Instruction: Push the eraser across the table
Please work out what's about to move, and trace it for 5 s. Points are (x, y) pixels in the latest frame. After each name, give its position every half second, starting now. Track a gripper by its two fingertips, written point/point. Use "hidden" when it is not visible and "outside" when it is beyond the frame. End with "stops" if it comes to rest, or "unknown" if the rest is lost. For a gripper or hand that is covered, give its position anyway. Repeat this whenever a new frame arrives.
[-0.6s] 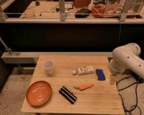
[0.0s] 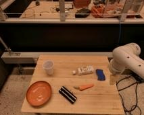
robot's right gripper: (111, 83)/(107, 67) (111, 83)/(107, 67) (111, 83)/(106, 67) (106, 85)/(101, 69) (104, 88)/(98, 71) (102, 90)/(95, 74) (99, 93)/(91, 77) (97, 95)/(89, 79) (95, 96)/(87, 80) (94, 98)/(86, 82) (94, 99)/(85, 83)

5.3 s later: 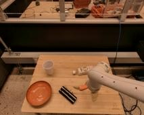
black and white striped eraser: (68, 95) (68, 95) (68, 95) (68, 95) (68, 95) (68, 95) (67, 95) (65, 95) (64, 95) (63, 94) (62, 94)
robot's right gripper: (93, 99)/(85, 83) (91, 98)/(85, 87) (88, 94)/(87, 92) (84, 94)/(84, 93) (80, 94)/(80, 93) (77, 94)/(77, 93) (74, 94)/(73, 93) (70, 95)/(69, 94) (68, 95)/(67, 94) (67, 94)/(66, 94) (66, 94)/(65, 93)

